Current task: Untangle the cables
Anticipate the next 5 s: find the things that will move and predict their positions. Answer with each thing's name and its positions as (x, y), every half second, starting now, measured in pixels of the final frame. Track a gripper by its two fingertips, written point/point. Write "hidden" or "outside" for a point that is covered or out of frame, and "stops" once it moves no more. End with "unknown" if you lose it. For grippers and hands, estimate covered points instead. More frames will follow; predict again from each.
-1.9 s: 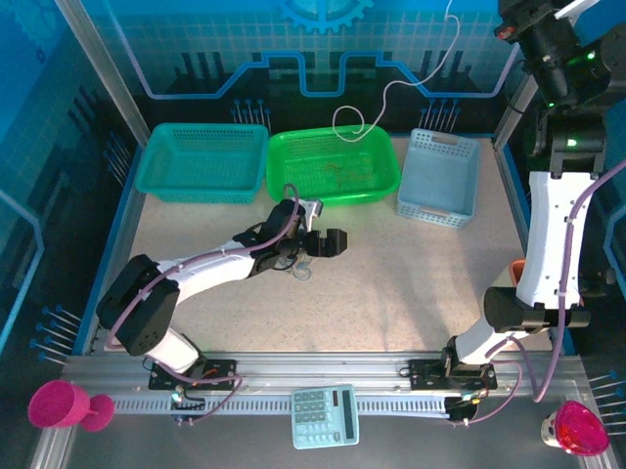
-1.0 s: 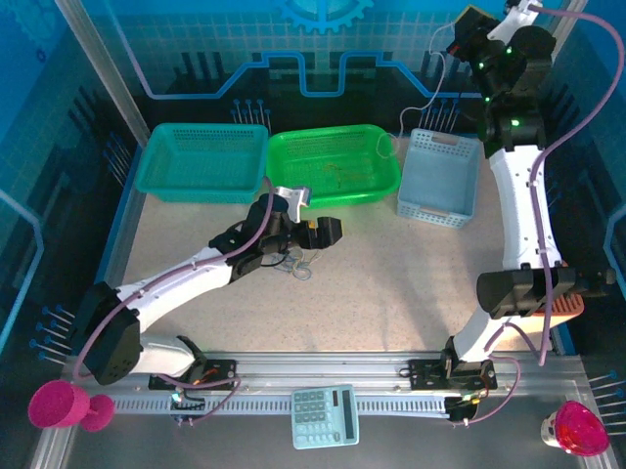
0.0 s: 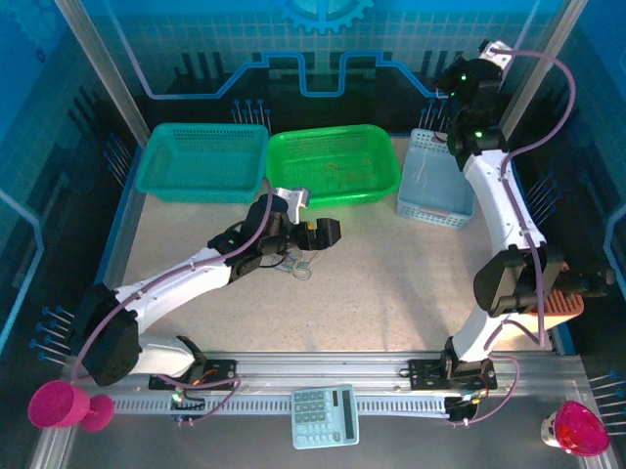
white cable: (427, 156) (426, 178) (426, 186) (428, 191) (427, 195) stops
robot's left gripper: (313, 226)/(340, 228) (313, 224)/(340, 226) (313, 224)/(339, 226) (311, 222)/(338, 224) (308, 221)/(336, 222) (288, 227)/(318, 226) (265, 234)/(296, 227) (275, 242)/(307, 238) (270, 261)/(302, 259) (268, 267)/(301, 265) (268, 268)/(300, 265)
robot's right gripper: (463, 61)/(463, 62) (438, 94)/(439, 95) (438, 121)/(439, 121) (445, 154)/(450, 159) (429, 151)/(444, 163) (371, 159)/(388, 165) (336, 234)/(350, 238) (331, 239)/(343, 245) (324, 245)/(333, 249) (320, 249)/(330, 254) (322, 249)/(332, 254)

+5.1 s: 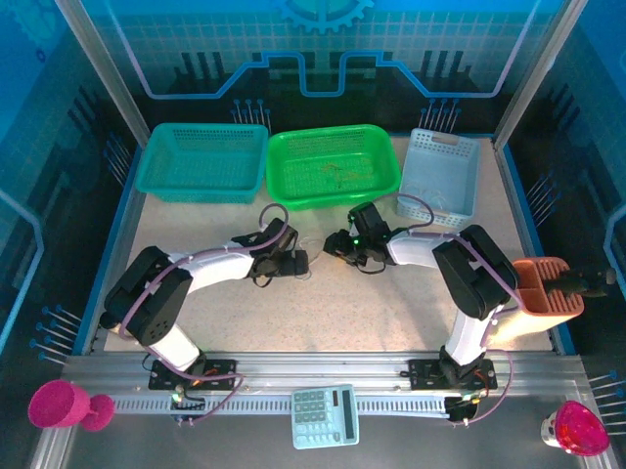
robot's left gripper: (268, 268)/(300, 266) (267, 269)/(299, 266) (267, 267)/(299, 262) (267, 249)/(298, 244) (282, 257)/(297, 257) (293, 255)/(303, 255) (296, 258)/(296, 258) (303, 245)/(304, 245) (302, 249)/(302, 249) stops
robot's right gripper: (326, 250)/(336, 255) (325, 248)/(333, 254) (324, 247)/(325, 248) (321, 230)/(324, 231) (319, 237)/(329, 238) (317, 245)/(328, 246) (315, 248)/(325, 249) (311, 252)/(320, 254) (317, 253)/(326, 254) (313, 243)/(322, 241) (304, 265)/(311, 261)

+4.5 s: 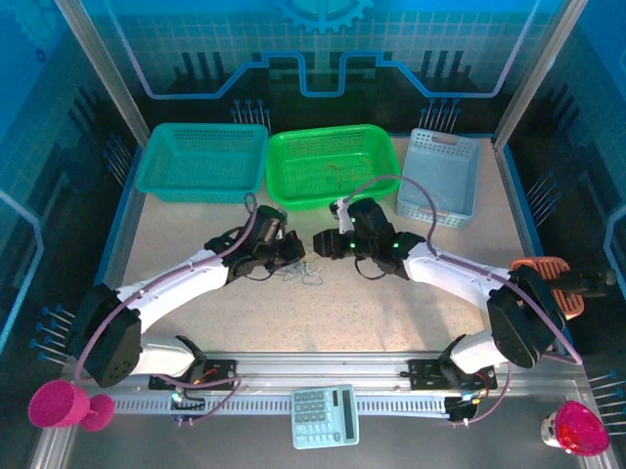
white cable: (304, 264) (303, 265) (302, 265) (299, 264) (296, 259) (297, 258) (296, 257) (296, 258) (296, 259) (292, 262) (290, 265)
blue cable: (298, 271) (298, 271) (297, 272) (295, 270) (293, 260) (297, 259) (291, 258) (292, 259) (294, 259) (290, 259) (287, 261)
yellow cable: (309, 258) (307, 259) (305, 261) (301, 261) (300, 251) (297, 251) (297, 250) (296, 250) (295, 250) (291, 251) (289, 252)
yellow cable: (302, 263) (301, 264) (300, 264) (297, 263) (295, 257) (295, 257) (294, 256) (293, 257) (294, 258) (291, 259) (288, 260)
robot's left gripper: (302, 251)/(302, 251) (300, 251)/(301, 251) (300, 250)/(301, 250) (287, 254)/(305, 243) (260, 263)/(287, 252) (267, 262)/(294, 255) (269, 255)/(296, 249) (268, 257)/(296, 256) (275, 254)/(303, 255) stops
robot's right gripper: (314, 242)/(322, 241) (304, 265)/(311, 261) (299, 269)/(307, 265) (301, 263)/(302, 262) (300, 249)/(301, 248) (297, 247)/(298, 247) (298, 247)/(299, 246) (296, 246)/(296, 246) (295, 247)/(296, 246) (291, 247)/(291, 247) (290, 245)/(290, 245)

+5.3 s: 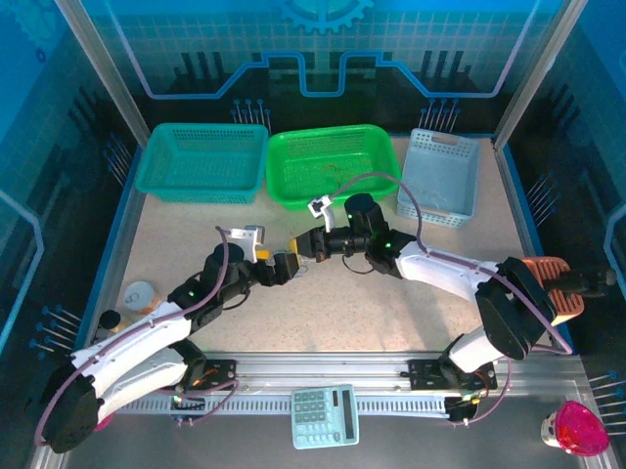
white cable: (291, 263) (293, 260) (294, 259) (290, 261) (296, 268) (300, 273) (299, 277) stops
yellow cable: (291, 249) (290, 249) (289, 249) (287, 245) (296, 210) (311, 175) (330, 160) (339, 170) stops
yellow cable: (289, 259) (288, 257) (287, 256) (285, 254) (291, 259) (295, 263) (296, 266) stops
robot's left gripper: (270, 253)/(297, 256) (273, 256)/(296, 258) (270, 261)/(295, 264) (282, 251)/(299, 252) (288, 257)/(288, 257) (285, 260)/(286, 260) (283, 263)/(288, 263) (274, 266)/(295, 265) (266, 249)/(295, 247) (266, 250)/(296, 247) (274, 241)/(292, 242)
robot's right gripper: (290, 245)/(291, 245) (289, 246)/(290, 246) (288, 246)/(289, 246) (287, 246)/(287, 246) (293, 218)/(293, 218) (317, 150)/(317, 150) (327, 151)/(334, 154) (343, 161)/(355, 164) (328, 242)/(341, 241) (327, 262)/(340, 260) (321, 263)/(334, 260)

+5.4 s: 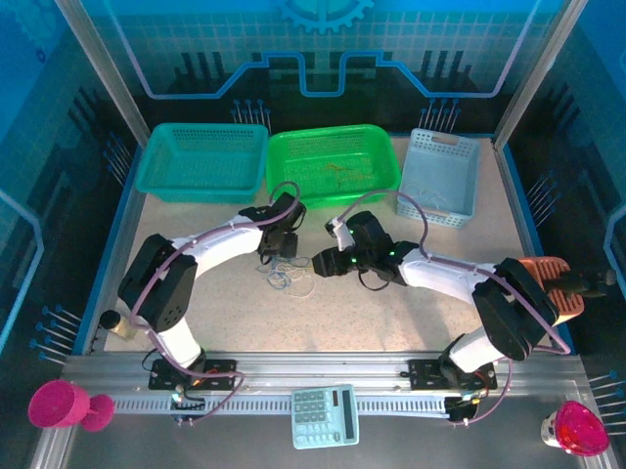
yellow cable: (295, 269) (295, 263) (294, 258) (292, 237) (290, 213) (293, 188) (306, 173) (321, 170) (330, 172) stops
robot's left gripper: (272, 247)/(288, 249) (282, 249)/(282, 249) (290, 237)/(290, 237) (297, 225)/(298, 224) (290, 204)/(291, 204) (283, 164)/(283, 164) (298, 136)/(298, 136) (309, 132)/(310, 132) (291, 148)/(323, 148) (263, 223)/(292, 215) (255, 228)/(283, 215)
robot's right gripper: (313, 264)/(325, 259) (306, 270)/(317, 265) (301, 268)/(311, 265) (304, 269)/(314, 267) (306, 272)/(316, 270) (306, 272)/(316, 270) (302, 263)/(312, 261) (318, 241)/(330, 238) (328, 251)/(341, 246) (318, 281)/(329, 272) (314, 281)/(325, 274)

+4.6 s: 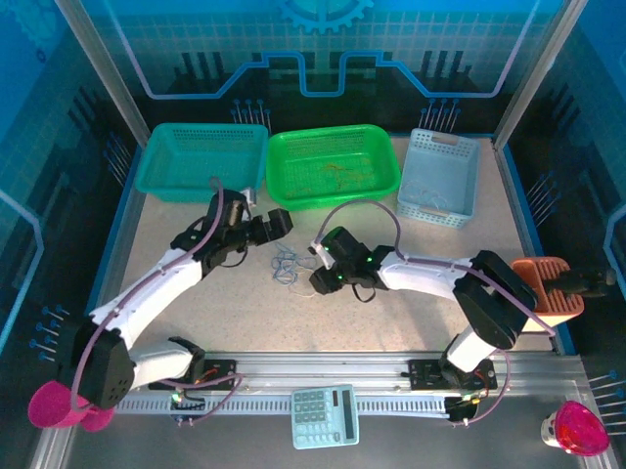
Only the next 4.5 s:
white cable: (302, 280) (302, 280) (302, 272) (301, 264) (297, 252) (298, 237) (312, 217) (323, 203) (335, 188) (346, 174)
blue cable: (291, 264) (291, 264) (290, 264) (290, 264) (291, 264) (291, 262) (292, 263) (310, 256) (328, 249) (345, 241)
robot's left gripper: (259, 231)/(288, 221) (255, 228)/(282, 215) (254, 227)/(281, 214) (254, 224)/(281, 213) (284, 242)/(305, 244) (299, 240)/(312, 243) (311, 245)/(314, 245) (317, 251)/(318, 251) (318, 253)/(318, 253) (307, 240)/(323, 244)
robot's right gripper: (316, 281)/(328, 272) (313, 281)/(323, 274) (316, 280)/(316, 280) (314, 249)/(315, 248) (309, 220)/(310, 220) (312, 206)/(312, 205) (324, 169)/(325, 169) (353, 118)/(353, 117) (385, 77)/(385, 77) (372, 109)/(373, 109)

